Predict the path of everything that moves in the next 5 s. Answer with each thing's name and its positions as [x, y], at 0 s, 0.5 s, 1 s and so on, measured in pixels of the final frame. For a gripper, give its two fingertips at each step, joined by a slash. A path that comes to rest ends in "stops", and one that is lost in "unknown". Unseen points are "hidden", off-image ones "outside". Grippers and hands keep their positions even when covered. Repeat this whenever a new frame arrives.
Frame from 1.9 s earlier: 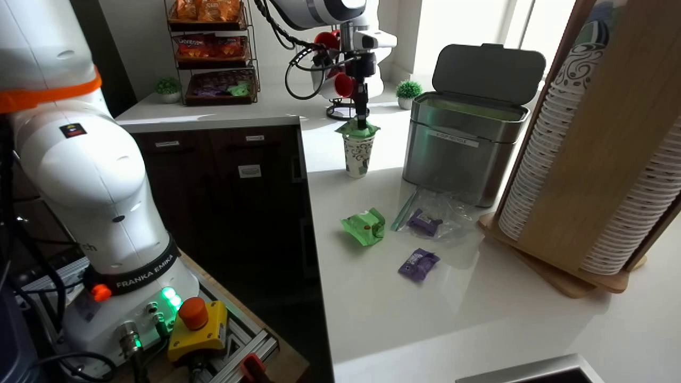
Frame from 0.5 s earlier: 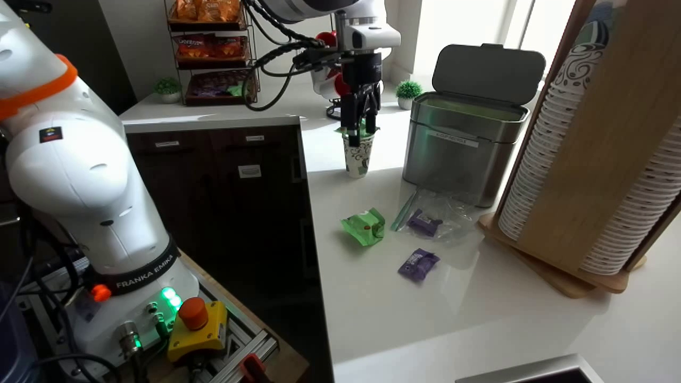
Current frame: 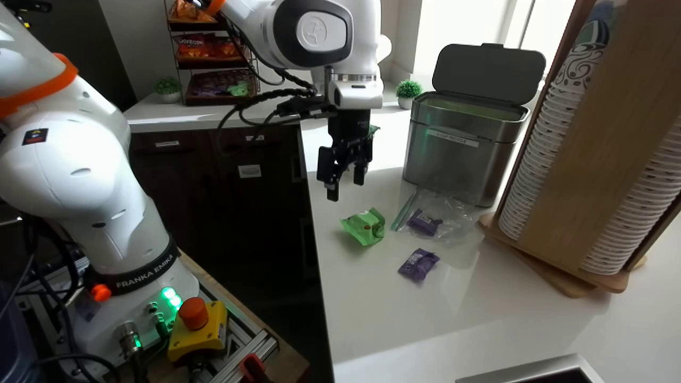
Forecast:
green snack packet: [365, 227] [365, 227] [373, 226] [379, 225] [378, 224] [380, 203] [382, 182] [384, 150] [380, 114] [376, 105] [374, 106]
gripper: [334, 200]/[358, 186] [332, 233]/[360, 217] [352, 238]/[372, 224] [358, 235]/[380, 218] [370, 230]/[378, 222] [379, 217]/[380, 217] [381, 196]/[381, 195] [382, 151]/[382, 150] [381, 110]/[382, 110] [377, 101]/[377, 101] [380, 103]/[380, 102]

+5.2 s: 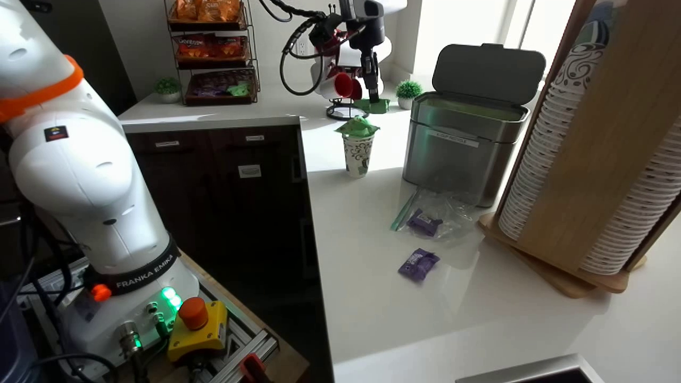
green snack packet: [372, 106] [359, 109] [357, 115] [356, 117] [357, 118] [356, 117] [354, 119] [355, 122] stops
gripper: [375, 103]/[375, 102] [363, 106]/[363, 106] [359, 111]/[359, 111] [359, 114]/[359, 114] [361, 113]/[361, 113] [359, 117]/[359, 117] [357, 120]/[356, 120] [359, 124]/[359, 124] stops

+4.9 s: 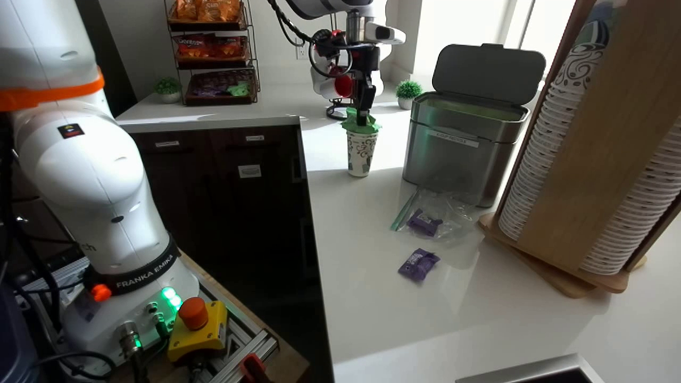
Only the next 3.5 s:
gripper: [363, 126]/[362, 126] [366, 125]/[359, 123] [370, 126]/[359, 124] [372, 129]/[361, 129] [371, 131]/[361, 132] [366, 131]/[358, 132] [364, 124]/[359, 125] [375, 109]/[370, 103]

